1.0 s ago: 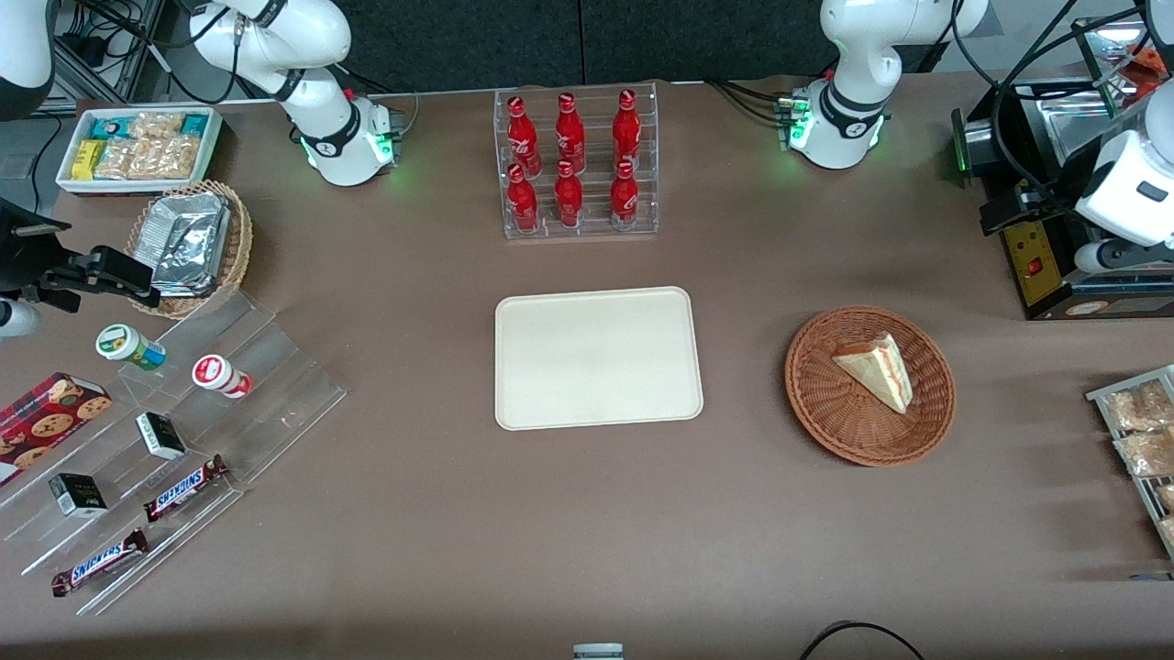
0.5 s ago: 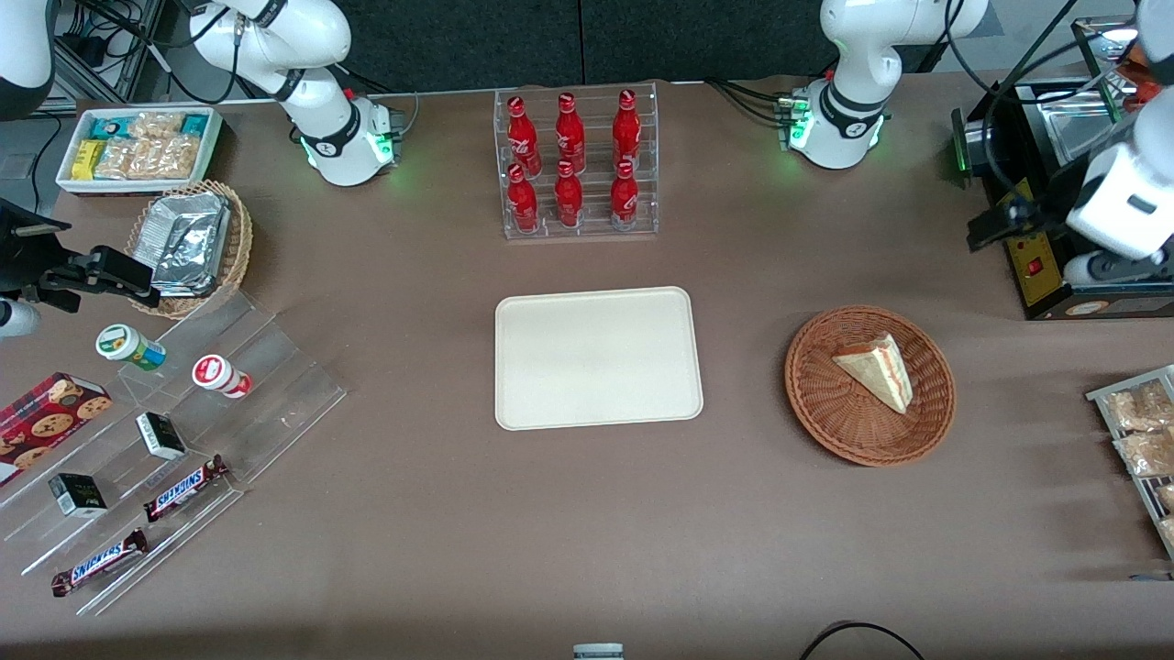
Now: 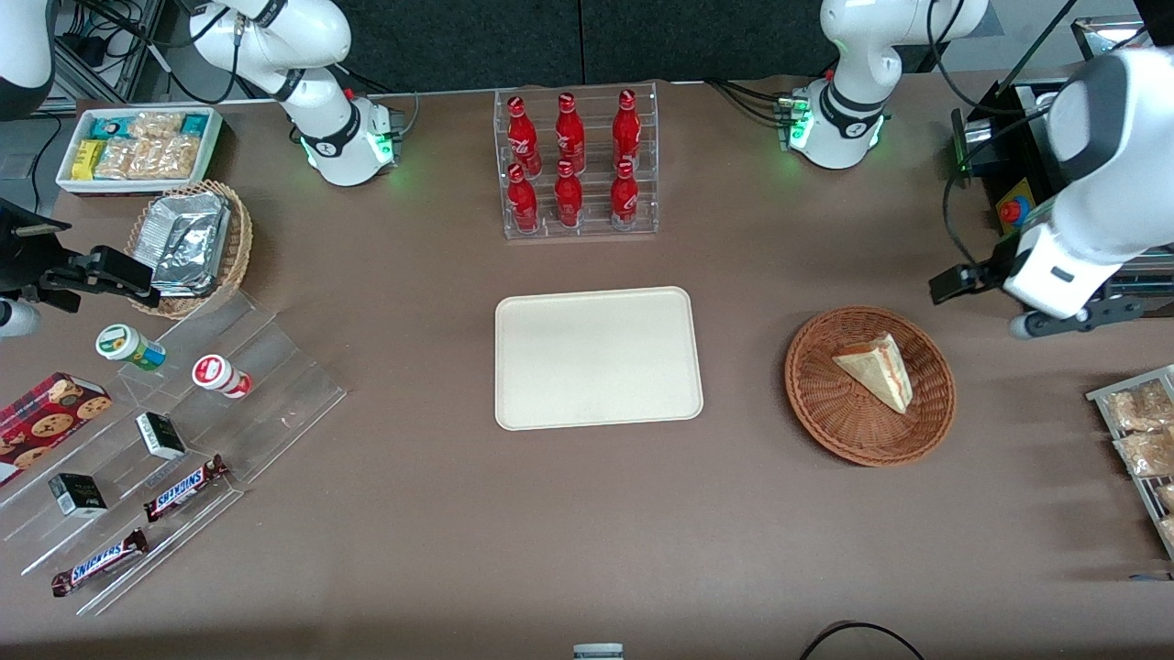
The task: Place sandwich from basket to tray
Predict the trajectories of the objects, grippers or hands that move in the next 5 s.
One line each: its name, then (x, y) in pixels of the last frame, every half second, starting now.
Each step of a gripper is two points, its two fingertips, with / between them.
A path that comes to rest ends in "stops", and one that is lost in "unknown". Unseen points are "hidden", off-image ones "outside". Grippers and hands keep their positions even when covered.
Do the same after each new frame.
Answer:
triangular sandwich: (877, 370) (877, 370) (877, 370) (877, 370) (875, 370) (862, 371) (849, 372) (824, 372) (732, 372) (656, 371) (612, 365)
gripper: (936, 299)/(998, 287) (904, 343)/(952, 319) (885, 372)/(922, 341) (874, 371)/(908, 338) (868, 370)/(899, 338) (874, 362)/(883, 350) (885, 357)/(890, 351) (824, 350)/(832, 345) (721, 337)/(730, 334) (648, 341)/(657, 340) (610, 340)/(618, 339)

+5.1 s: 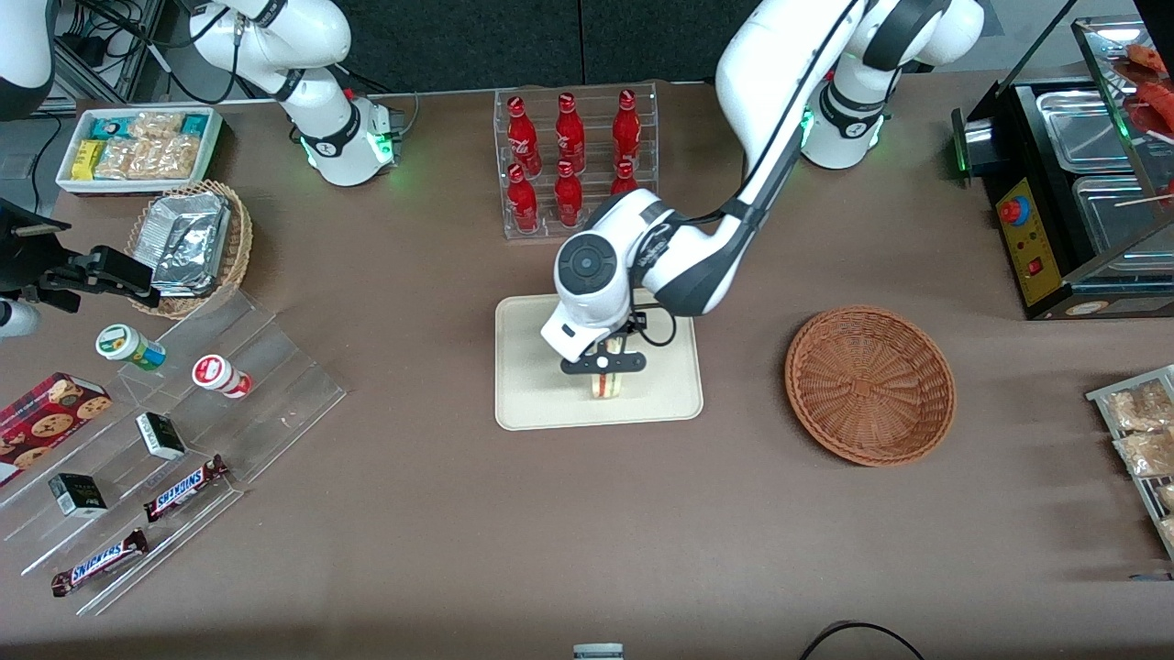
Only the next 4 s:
gripper: (606, 338)/(614, 337) (599, 334)/(606, 334) (599, 334)/(607, 334) (596, 334)/(610, 333) (571, 336)/(619, 331) (623, 371)/(677, 358) (735, 389)/(793, 379) (830, 376)/(891, 370) (920, 320)/(989, 321)

